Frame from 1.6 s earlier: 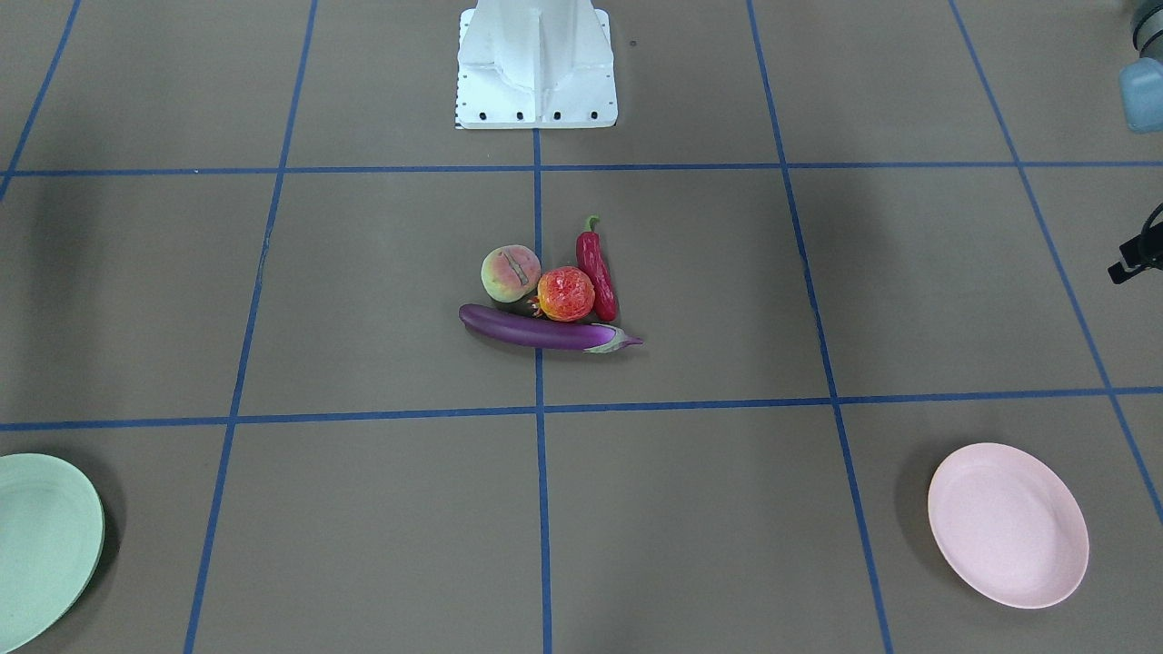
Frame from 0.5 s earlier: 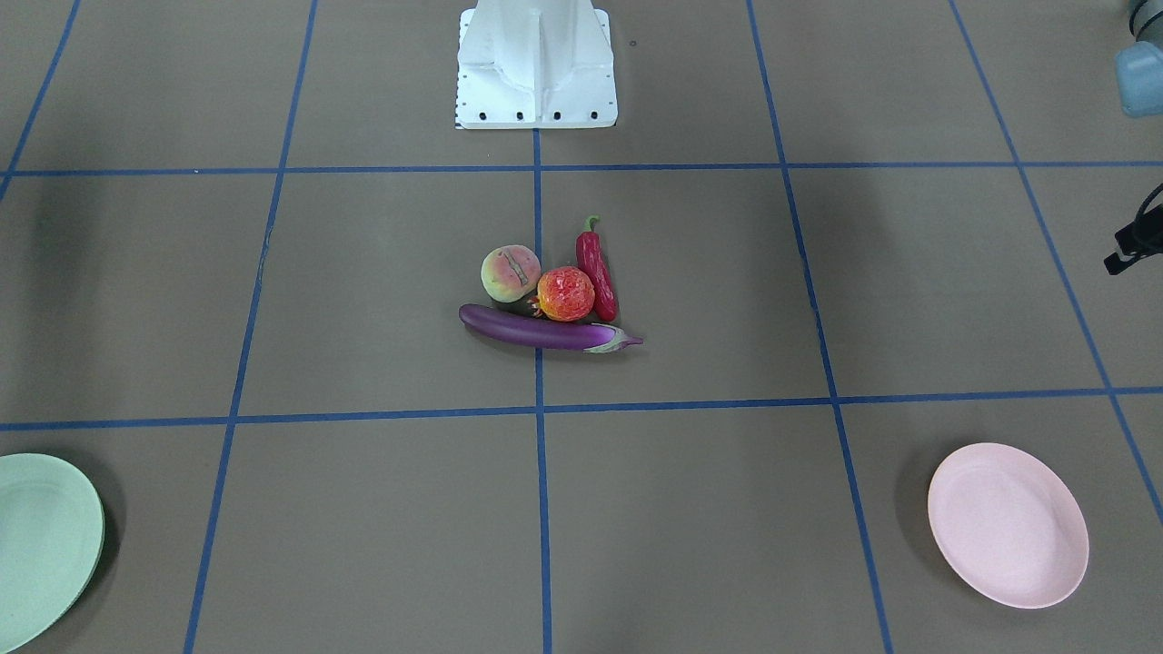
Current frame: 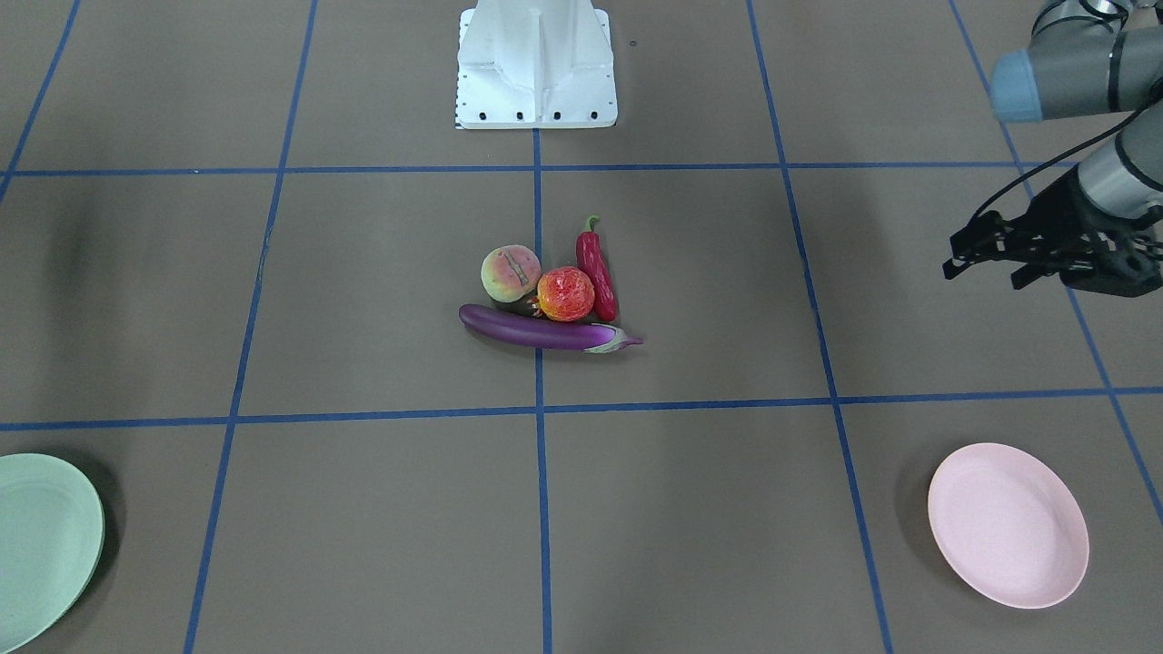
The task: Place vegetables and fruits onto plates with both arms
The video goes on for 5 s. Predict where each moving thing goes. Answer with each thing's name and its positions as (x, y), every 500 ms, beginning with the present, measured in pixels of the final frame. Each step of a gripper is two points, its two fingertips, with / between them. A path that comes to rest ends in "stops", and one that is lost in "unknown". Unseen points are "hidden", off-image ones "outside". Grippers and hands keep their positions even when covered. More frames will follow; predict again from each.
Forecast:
red chili pepper: (596, 271) (596, 271) (596, 271) (597, 272) (606, 283) (615, 294) (707, 348) (872, 439) (982, 502) (984, 511) (986, 520)
robot's left gripper: (1012, 286)/(949, 276) (822, 269)/(762, 255) (673, 244)/(613, 228) (615, 258)/(557, 244) (603, 262)/(559, 252) (597, 269)/(577, 265) (716, 313)/(695, 313) (893, 418)/(872, 425) (982, 487)/(962, 496) (992, 499)/(971, 509) (991, 504)/(931, 535)
robot's right gripper: outside (57, 286)/outside (72, 290)/(10, 313) (87, 293)/(25, 314) (90, 293)/(29, 314) (93, 294)/(31, 315) (123, 310)/(59, 329) (198, 322)/(132, 339) (245, 317)/(179, 334) (315, 306)/(248, 319) (426, 287)/(365, 285)

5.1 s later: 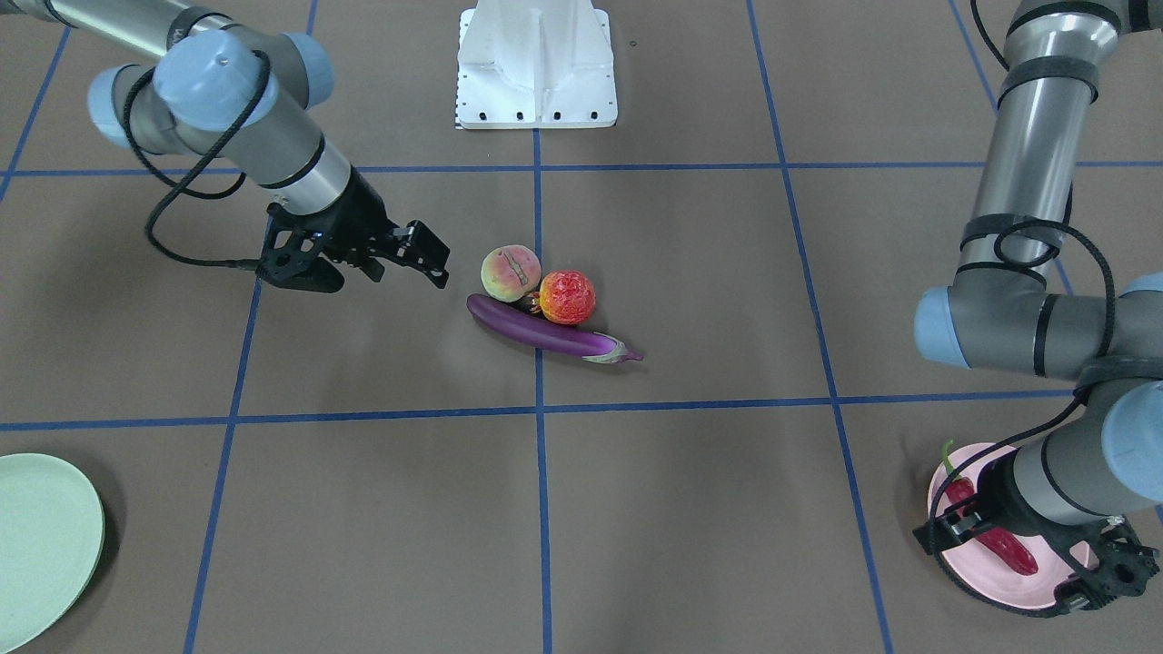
pink-green peach: (511, 273) (511, 273) (511, 273) (510, 273) (505, 275) (499, 278) (473, 292) (342, 368) (187, 446) (20, 526) (0, 532)
robot's left gripper: (982, 505)/(921, 537) (931, 496)/(873, 530) (897, 486)/(840, 518) (891, 483)/(832, 514) (887, 480)/(829, 511) (884, 479)/(826, 510) (800, 458)/(745, 495) (679, 399)/(631, 444) (616, 368)/(572, 418) (556, 336)/(516, 389) (534, 304)/(504, 359)
robot's right gripper: (443, 283)/(385, 278) (487, 272)/(443, 249) (513, 262)/(478, 235) (521, 267)/(489, 240) (525, 275)/(495, 248) (526, 282)/(498, 256) (492, 292)/(470, 266) (375, 361)/(351, 329) (153, 503)/(124, 461) outside outside

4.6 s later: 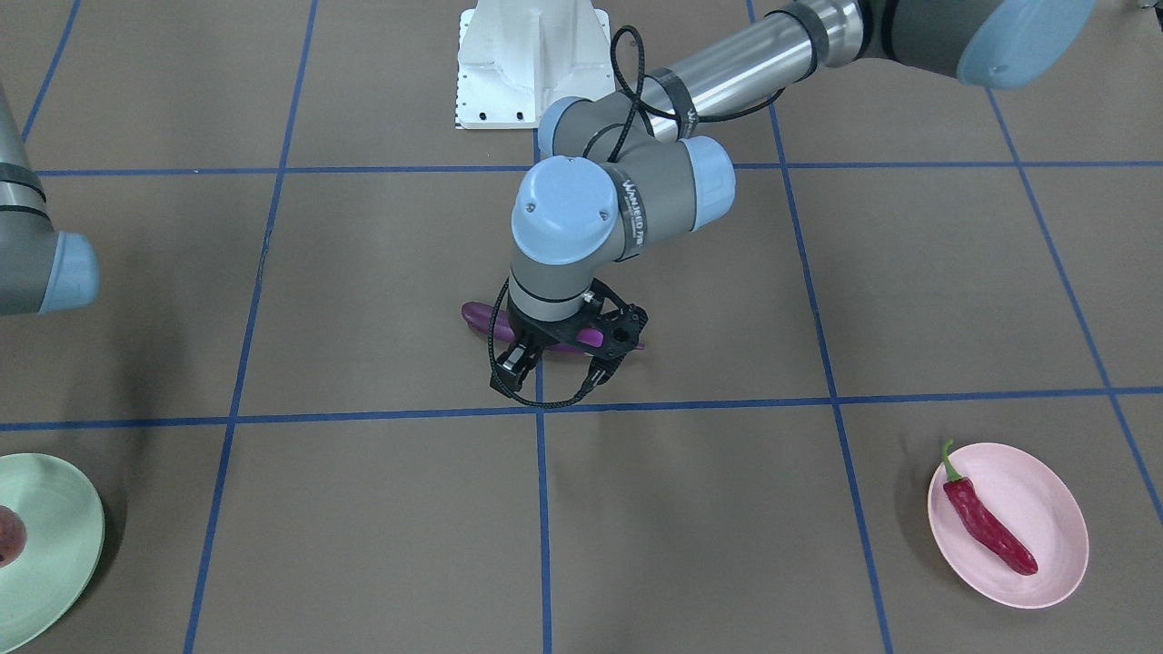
purple eggplant: (547, 334) (547, 334) (547, 334) (547, 335) (547, 350) (547, 365) (593, 413) (747, 489) (932, 539) (1005, 539) (1078, 538)
robot's left gripper: (551, 331)/(512, 385) (532, 301)/(503, 356) (517, 286)/(490, 339) (513, 299)/(486, 350) (513, 313)/(490, 356) (497, 342)/(484, 365) (525, 383)/(507, 408) (694, 456)/(671, 477) (926, 499)/(900, 514) (1042, 508)/(1014, 519) (1049, 489)/(1024, 500)
robot's right gripper: outside outside outside outside outside (9, 542)/outside (169, 477)/(142, 423) (363, 382)/(327, 342) (499, 310)/(455, 280) (554, 286)/(511, 256) (567, 286)/(525, 256)

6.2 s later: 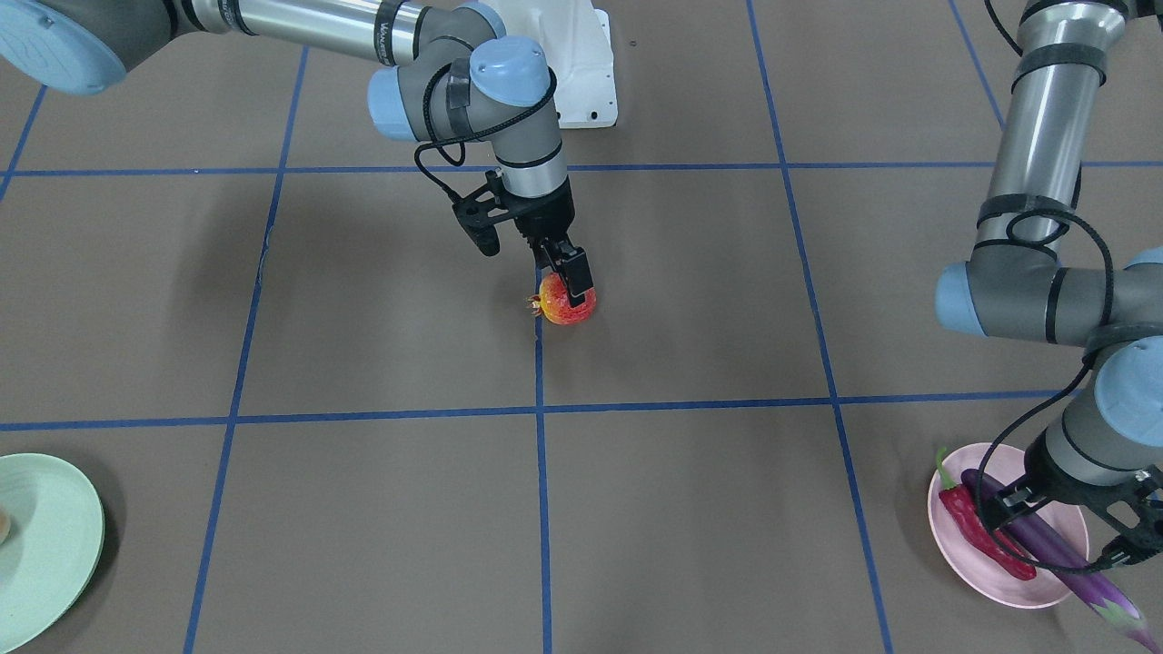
red pomegranate: (567, 298) (567, 302) (567, 306) (482, 376) (287, 461) (58, 547) (37, 557) stops
robot's left gripper: (1053, 490)/(991, 522) (1040, 488)/(979, 520) (1020, 484)/(961, 517) (1000, 479)/(940, 508) (997, 479)/(936, 508) (993, 481)/(932, 510) (992, 481)/(931, 509) (997, 461)/(931, 477) (1013, 432)/(941, 426) (1030, 395)/(958, 382) (1077, 345)/(1007, 334)
robot's right gripper: (578, 305)/(547, 269) (579, 312)/(553, 277) (575, 319)/(555, 289) (512, 379)/(490, 346) (262, 517)/(240, 474) (42, 580)/(23, 528) (6, 577)/outside (16, 556)/outside (32, 505)/outside outside outside

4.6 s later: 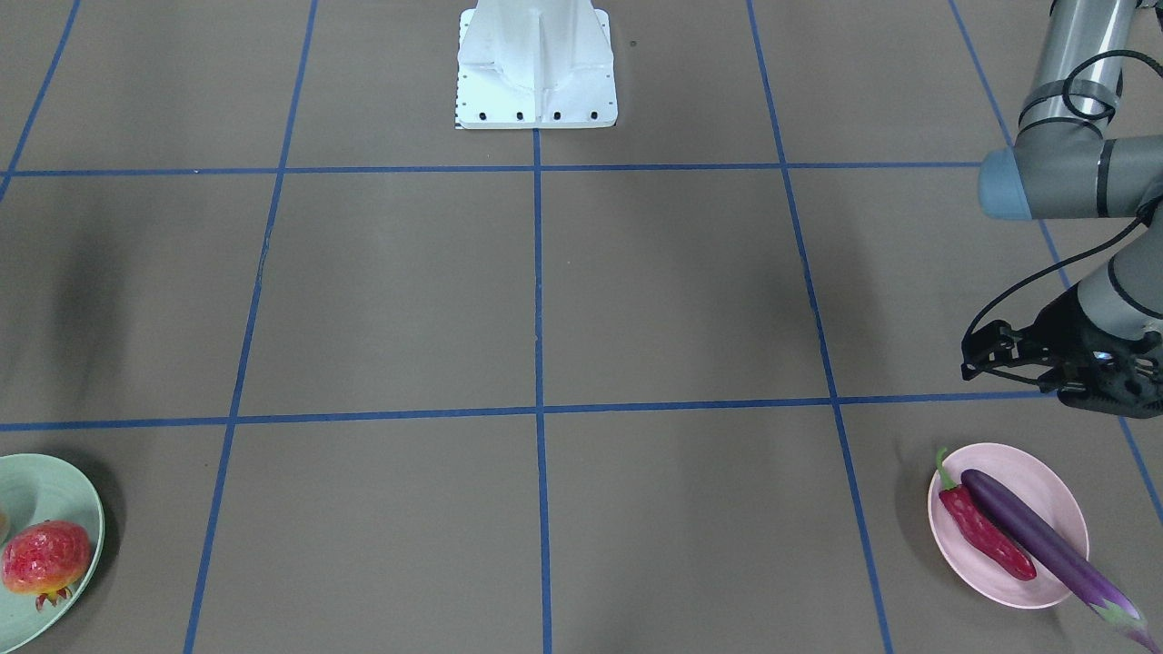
robot's left gripper: (1036, 388)/(964, 376) (1083, 339)/(1013, 329) outside/(1100, 282) outside/(1133, 262) outside/(1131, 257) outside/(1124, 253) outside/(1134, 249) outside/(1146, 246) outside/(1153, 247) stops

